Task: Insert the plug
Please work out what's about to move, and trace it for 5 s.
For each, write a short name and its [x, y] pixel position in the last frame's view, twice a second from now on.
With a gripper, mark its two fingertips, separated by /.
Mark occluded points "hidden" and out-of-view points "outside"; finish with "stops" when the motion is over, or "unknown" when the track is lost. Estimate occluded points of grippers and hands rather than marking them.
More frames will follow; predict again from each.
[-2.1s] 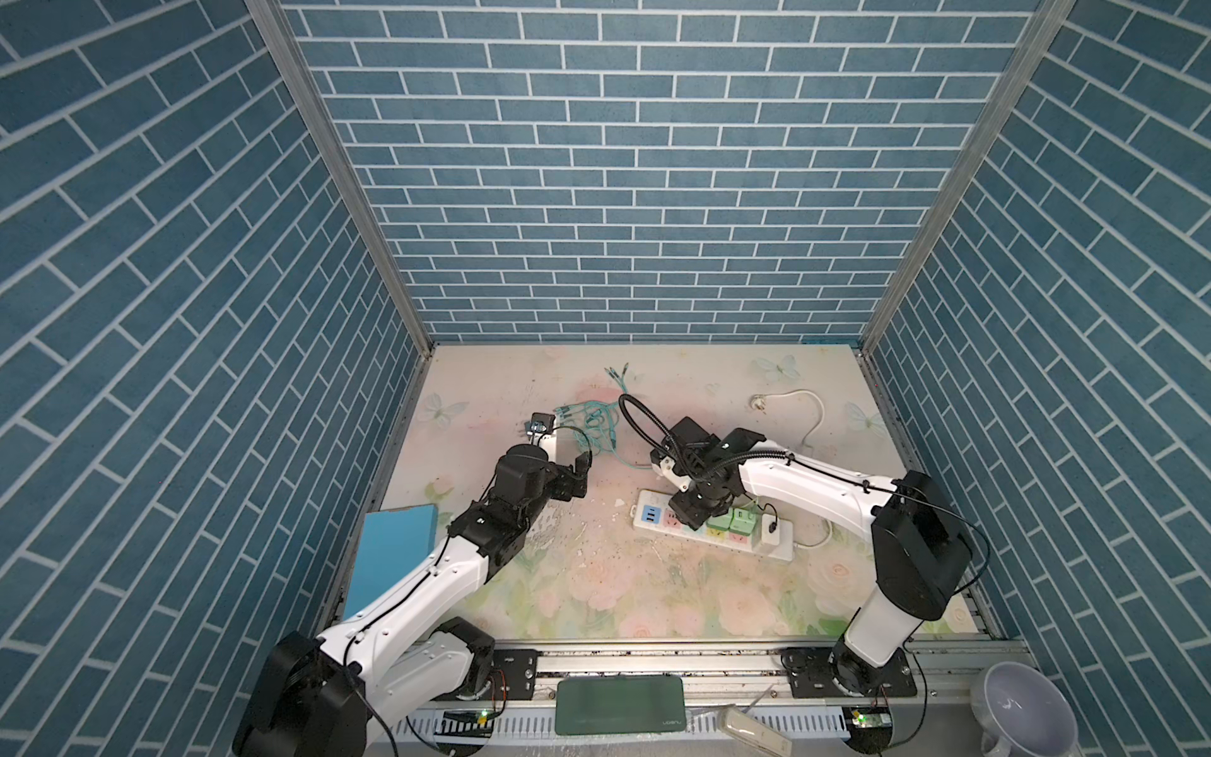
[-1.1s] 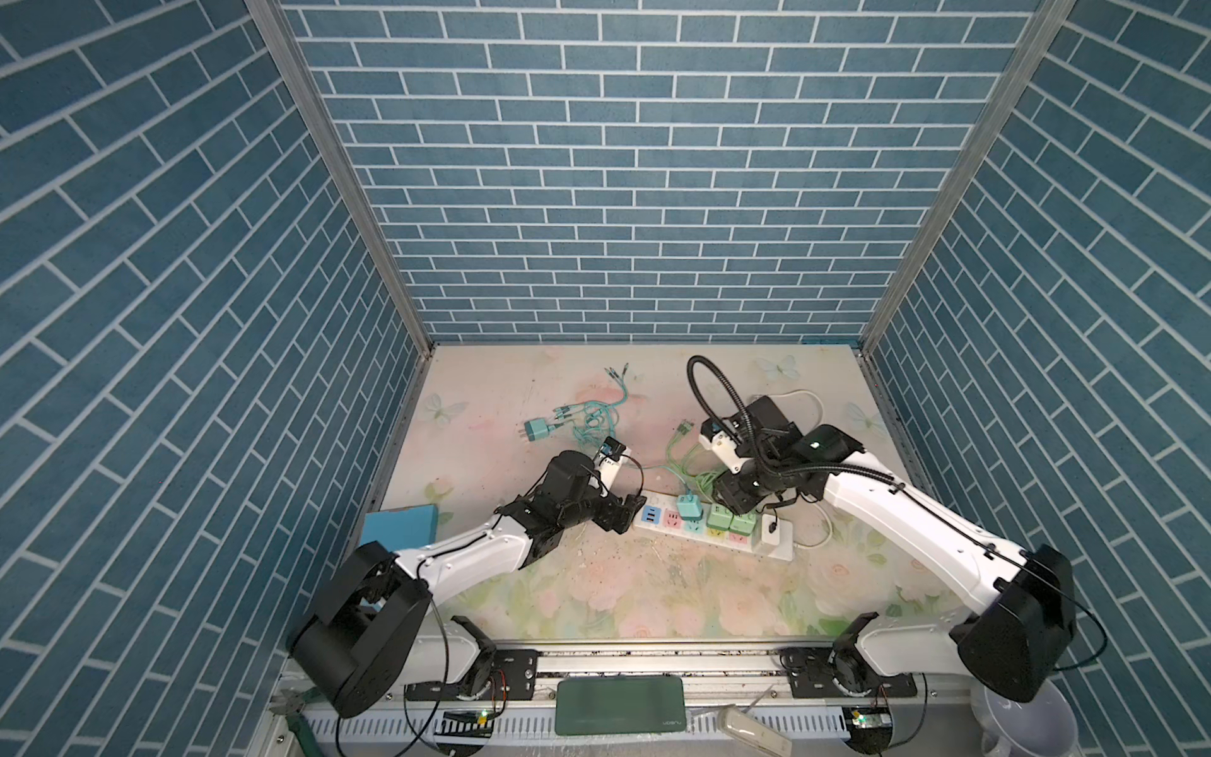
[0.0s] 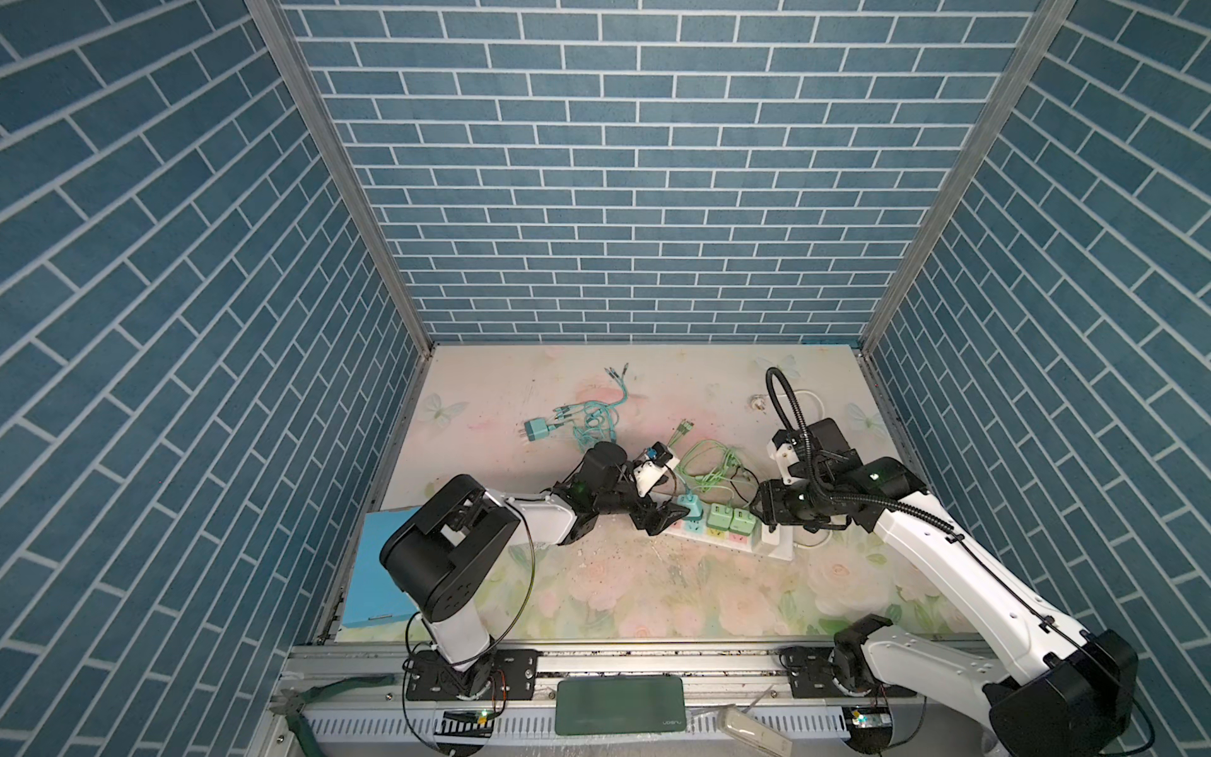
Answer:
robot's left gripper: [669, 481]/[688, 512] [684, 486]/[700, 516] [690, 492]/[704, 520] [695, 494]/[707, 519] [694, 501]/[704, 523] [687, 500]/[697, 520] [688, 502]/[695, 518] [691, 503]/[696, 515] stops
robot's right gripper: [752, 508]/[776, 509] [778, 518]/[800, 527] [777, 516]/[793, 528] [780, 505]/[800, 521] [816, 522]/[839, 542] [799, 554]/[818, 570] [790, 544]/[804, 557] [781, 539]/[794, 549] [780, 534]/[792, 544] [779, 532]/[791, 540] [784, 525]/[796, 534]

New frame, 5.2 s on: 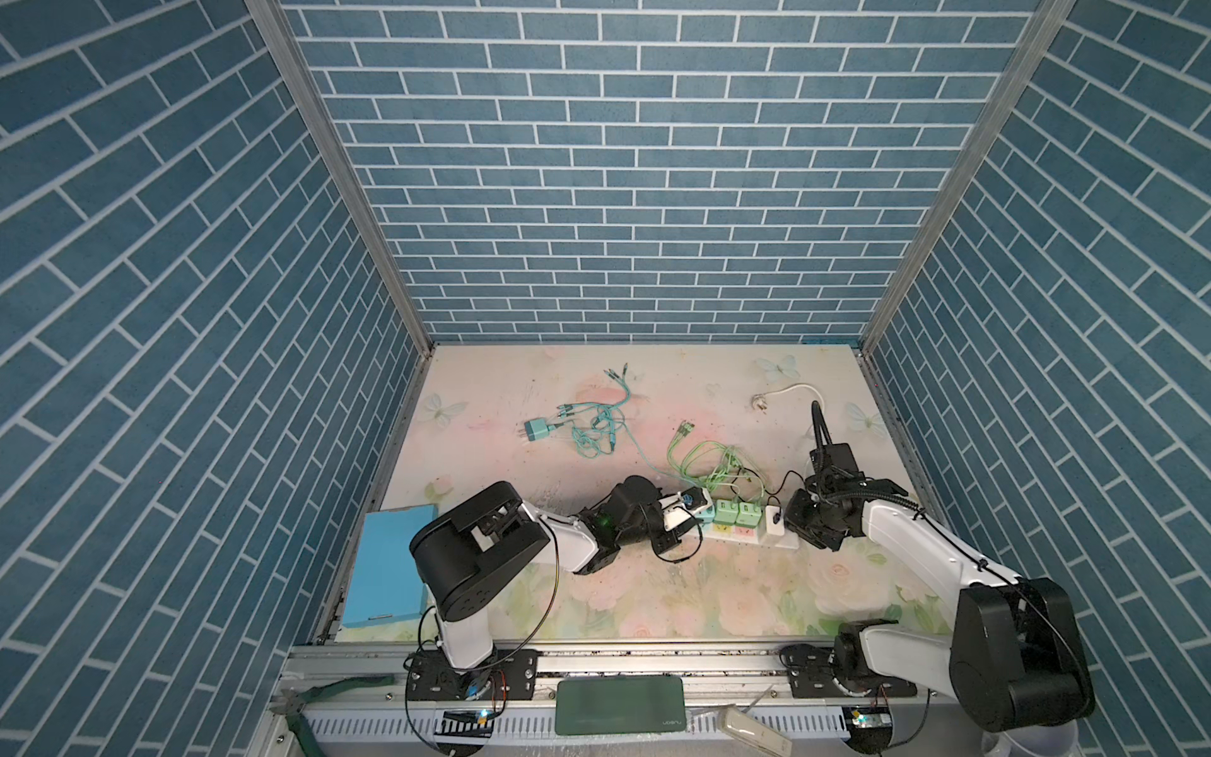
robot's left gripper: [694, 511]/[699, 524] [677, 504]/[690, 530] [619, 490]/[647, 521] [541, 404]/[585, 416] [526, 420]/[557, 438] [535, 417]/[558, 438] stops
robot's right gripper: [783, 525]/[796, 534] [774, 526]/[791, 538] [778, 524]/[798, 538] [791, 506]/[813, 520] [784, 486]/[806, 495] [782, 484]/[801, 492] [718, 450]/[732, 450] [694, 484]/[701, 482] [678, 497]/[685, 496] [679, 499]/[684, 498] [692, 501]/[695, 500]

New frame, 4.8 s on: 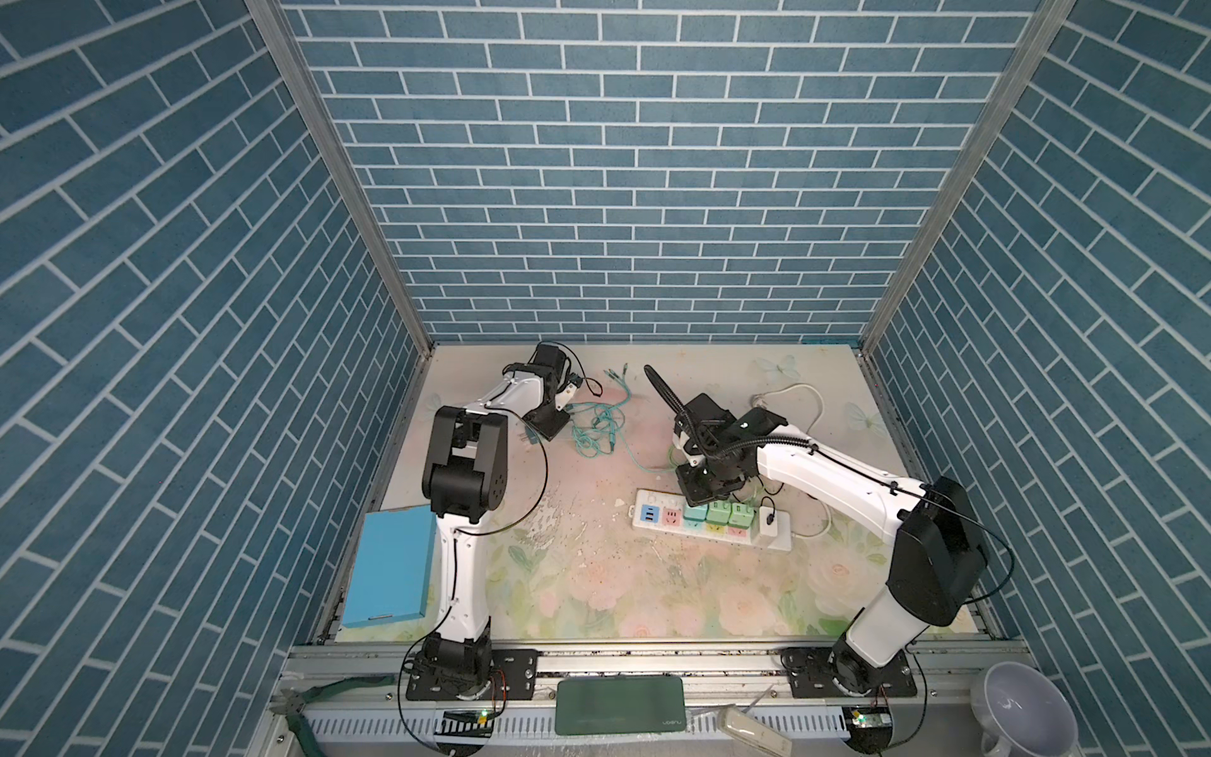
teal charger plug with cable: [534, 435] [534, 437] [534, 437] [534, 437] [537, 440] [541, 442] [541, 443] [540, 444] [538, 447] hidden [617, 433]
robot's left gripper: [537, 422]/[552, 434] [538, 423]/[553, 434] [540, 423]/[554, 433] [541, 422]/[555, 432] [546, 424]/[558, 430] [546, 412]/[562, 417] [535, 421]/[561, 429] [533, 438]/[558, 446] [535, 443]/[551, 448] [559, 414]/[576, 421] [613, 432]/[627, 445]
robot's right gripper: [688, 498]/[691, 497] [693, 505]/[694, 505] [697, 502]/[697, 502] [694, 498]/[694, 497] [687, 504]/[688, 504] [703, 535]/[704, 535] [703, 535]/[716, 532] [702, 529]/[720, 525] [716, 517]/[735, 515] [682, 452]/[700, 450] [640, 436]/[654, 436]

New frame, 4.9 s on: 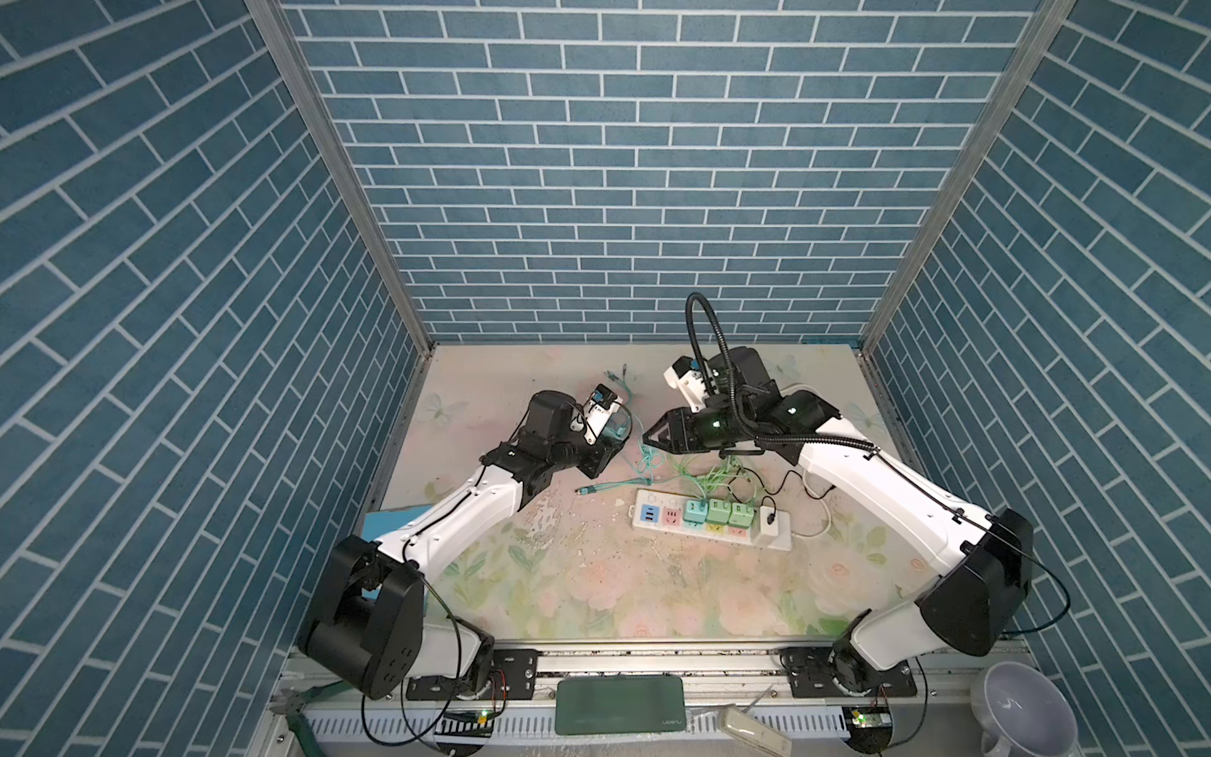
teal charger plug with cable: [615, 431] [626, 441] [624, 449] [626, 449] [631, 449] [651, 451] [710, 401] [691, 460] [662, 477] [675, 494] [676, 495]
robot's left gripper: [608, 432]/[623, 444] [619, 436]/[633, 450] [620, 443]/[633, 459] [623, 442]/[636, 459] [623, 445]/[636, 461] [614, 438]/[638, 469] [578, 450]/[615, 485] [612, 500]/[638, 527] [617, 516]/[637, 535] [624, 510]/[644, 527] [622, 507]/[643, 525]
robot's right gripper: [645, 438]/[659, 438] [643, 429]/[660, 429] [636, 431]/[653, 432] [619, 448]/[635, 449] [618, 456]/[626, 456] [627, 460]/[636, 458] [707, 398]/[718, 397] [688, 458]/[697, 453] [658, 482]/[665, 474] [670, 507]/[677, 498] [668, 499]/[675, 489]

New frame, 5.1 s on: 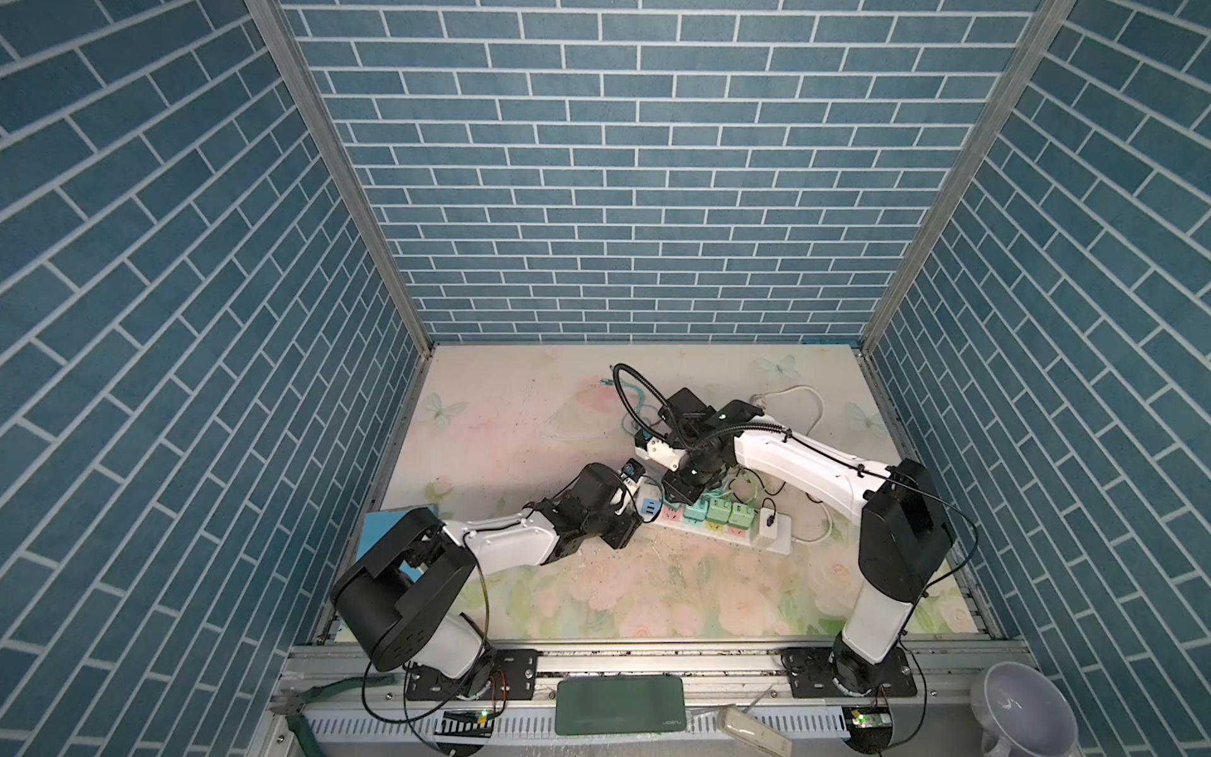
robot's left gripper: [621, 504]/[642, 521] [612, 494]/[637, 513] [610, 490]/[635, 509] [608, 495]/[633, 513] [608, 495]/[632, 513] [605, 483]/[632, 502] [557, 458]/[604, 481] [514, 466]/[566, 476] [440, 480]/[496, 469] [421, 499]/[473, 483] [469, 463]/[516, 461]
robot's right gripper: [669, 500]/[675, 490] [671, 504]/[678, 494] [674, 506]/[680, 496] [683, 511]/[688, 500] [686, 517]/[690, 505] [684, 517]/[687, 505] [684, 519]/[687, 507] [680, 519]/[691, 491] [682, 483]/[708, 441] [789, 414]/[842, 413] [825, 448]/[875, 458]

